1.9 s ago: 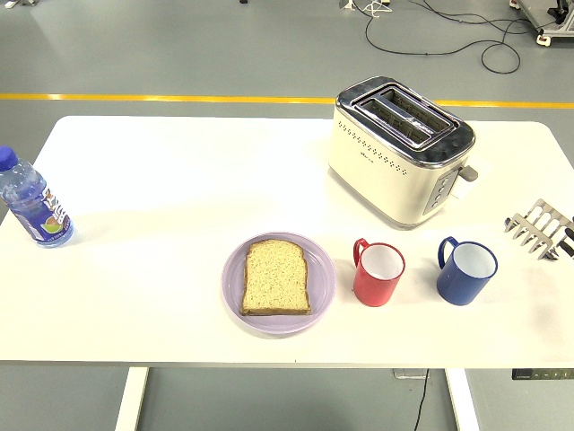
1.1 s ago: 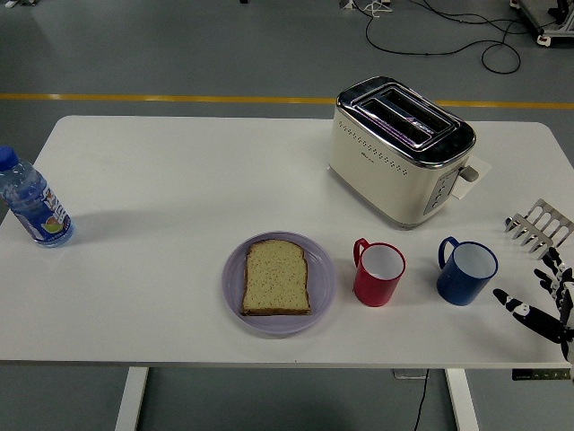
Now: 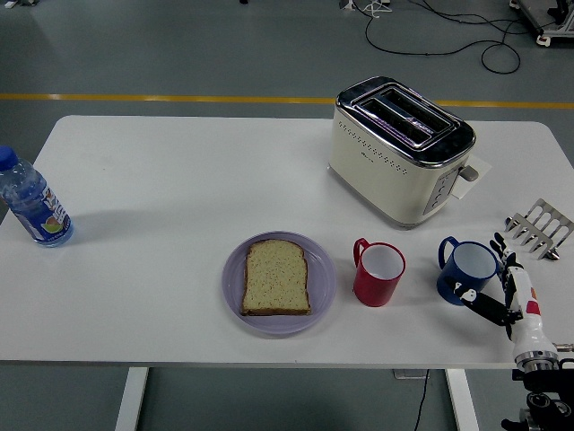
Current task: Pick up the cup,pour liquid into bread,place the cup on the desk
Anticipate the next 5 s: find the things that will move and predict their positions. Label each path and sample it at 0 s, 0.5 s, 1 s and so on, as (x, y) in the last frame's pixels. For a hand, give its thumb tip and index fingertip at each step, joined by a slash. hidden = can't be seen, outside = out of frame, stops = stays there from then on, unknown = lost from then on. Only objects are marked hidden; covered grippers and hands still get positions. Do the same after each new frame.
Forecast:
blue mug: (466, 272) (464, 270) (464, 271) (464, 271) (468, 273) (521, 251) (534, 212) (488, 198) (448, 191) (389, 192) (344, 188)
robot hand: (448, 280)/(497, 235) (437, 277)/(487, 236) (438, 273)/(488, 237) (434, 274)/(479, 238) (444, 269)/(475, 249) (497, 247)/(530, 228) (507, 210)/(544, 188) (458, 202)/(497, 171) (418, 202)/(454, 162) (362, 210)/(392, 162) (321, 213)/(342, 160)

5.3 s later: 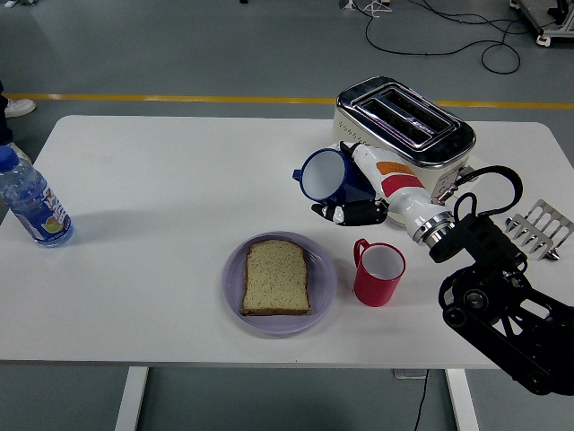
blue mug: (336, 181) (321, 186) (313, 194) (313, 182) (321, 166) (388, 152) (470, 156) (524, 183) (526, 213) (508, 252) (493, 268)
robot hand: (315, 207)/(329, 154) (309, 214)/(308, 162) (312, 221)/(288, 175) (313, 209)/(288, 164) (314, 194)/(300, 141) (369, 169)/(386, 124) (444, 160)/(482, 130) (499, 179)/(538, 161) (501, 211)/(537, 192) (483, 252)/(516, 230) (469, 267)/(501, 245)

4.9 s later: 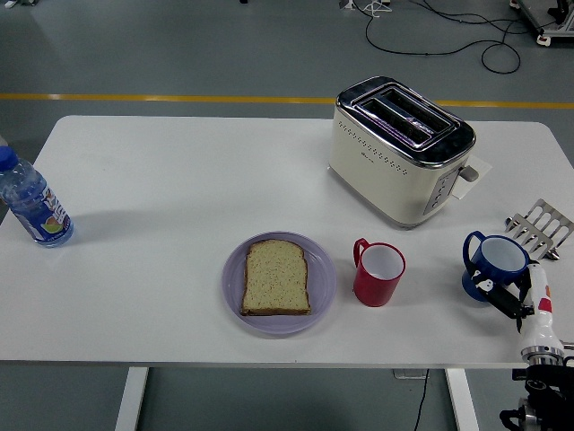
robot hand: (470, 267)/(502, 244) (465, 270)/(499, 247) (465, 274)/(502, 246) (464, 272)/(512, 234) (464, 271)/(513, 230) (466, 252)/(523, 202) (441, 253)/(494, 197) (393, 276)/(434, 218) (380, 287)/(413, 232) (376, 290)/(408, 239) (380, 287)/(413, 234)

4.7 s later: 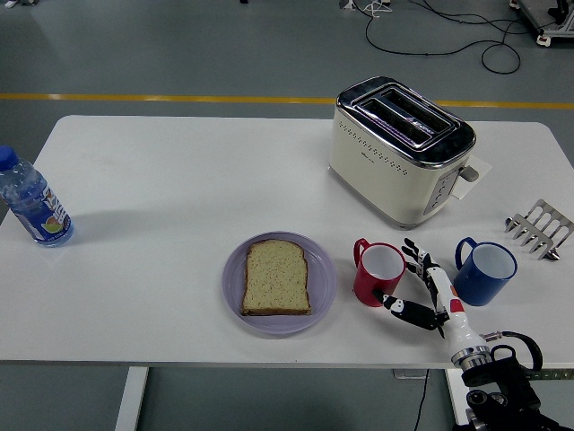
robot hand: (375, 292)/(407, 241) (383, 284)/(416, 229) (482, 251)/(480, 146) (560, 232)/(556, 136) (572, 241)/(572, 152) outside outside outside outside outside outside

